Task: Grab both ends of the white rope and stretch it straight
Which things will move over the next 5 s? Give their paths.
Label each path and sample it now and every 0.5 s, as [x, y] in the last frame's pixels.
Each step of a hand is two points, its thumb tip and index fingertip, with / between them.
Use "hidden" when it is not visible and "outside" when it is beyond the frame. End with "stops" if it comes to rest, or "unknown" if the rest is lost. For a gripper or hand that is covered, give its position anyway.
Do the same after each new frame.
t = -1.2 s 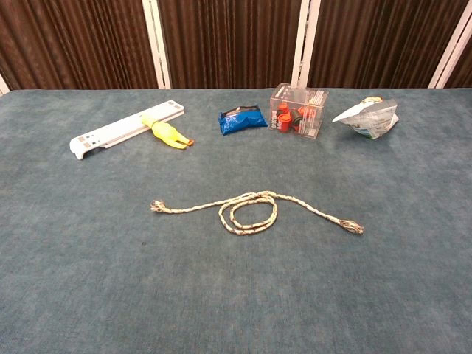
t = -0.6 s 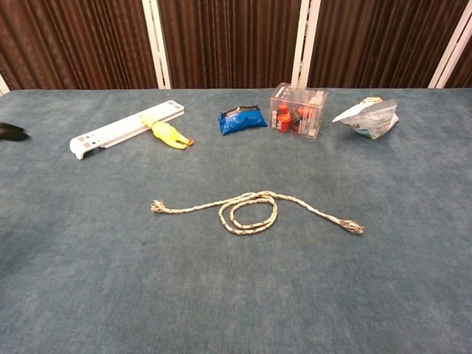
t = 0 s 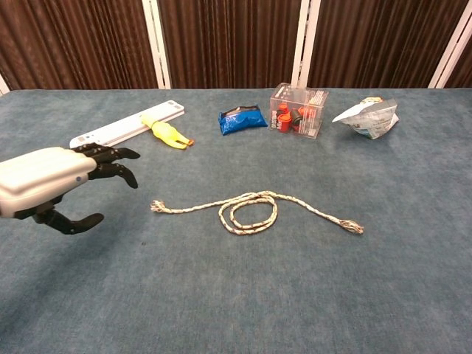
white rope: [254, 211] [254, 211] [254, 211] [254, 211] [254, 211] [253, 211] [246, 210] [240, 209] stops
left robot hand: [103, 216]/[136, 187] [129, 213]/[153, 193] [147, 211]/[165, 196] [156, 212]/[168, 203] [159, 213]/[164, 208] [155, 209]/[158, 205] [135, 202]/[137, 197] [119, 198]/[122, 194] [114, 196]/[117, 191] [112, 195]/[114, 190] [111, 194]/[113, 189]
right robot hand: outside outside outside outside outside outside [429, 209]/[415, 174] [387, 220]/[377, 192] [351, 227]/[346, 210] [345, 227]/[342, 217] [344, 227]/[343, 220]

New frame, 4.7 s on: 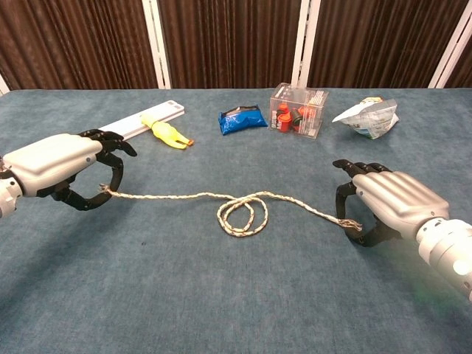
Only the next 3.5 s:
white rope: [237, 209] [239, 208] [251, 205] [262, 199] [261, 194] [258, 199] [258, 192] [262, 201]
left robot hand: [111, 195]/[113, 190] [110, 192]/[112, 188] [104, 188]/[106, 184] [77, 186]/[79, 182] [44, 189]/[46, 185] [30, 196]/[32, 192] [29, 200]/[32, 195] [33, 206]/[58, 183]
right robot hand: [344, 227]/[341, 219] [351, 221]/[350, 215] [385, 196]/[385, 190] [442, 175]/[441, 169] outside outside outside outside

